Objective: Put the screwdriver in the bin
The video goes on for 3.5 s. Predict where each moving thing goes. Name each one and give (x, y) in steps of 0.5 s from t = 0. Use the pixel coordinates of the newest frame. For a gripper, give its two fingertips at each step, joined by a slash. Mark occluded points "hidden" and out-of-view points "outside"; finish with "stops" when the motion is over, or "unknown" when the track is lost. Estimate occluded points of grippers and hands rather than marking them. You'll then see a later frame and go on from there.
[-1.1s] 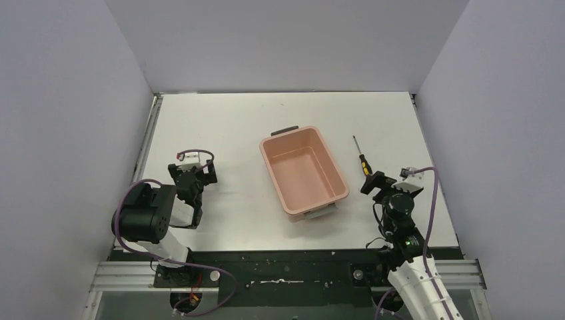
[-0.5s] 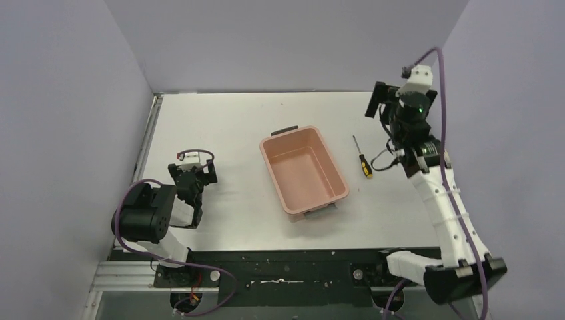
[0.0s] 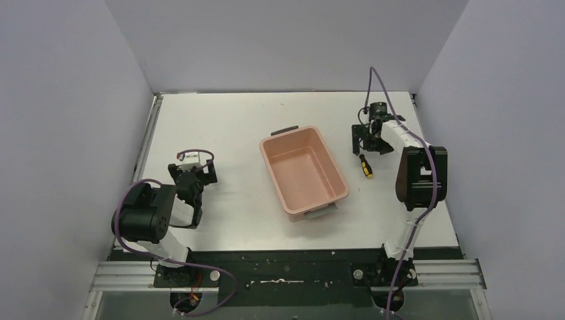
screwdriver with black and yellow handle: (363, 157) (366, 156) (337, 129) (293, 159) (303, 185) stops
right gripper: (356, 153)/(385, 153) (365, 158)/(372, 158) (334, 130)/(340, 129) (290, 161)/(297, 159) (300, 191)/(310, 189) (290, 175)/(316, 174) (327, 152)/(368, 151) (357, 179)/(400, 182)

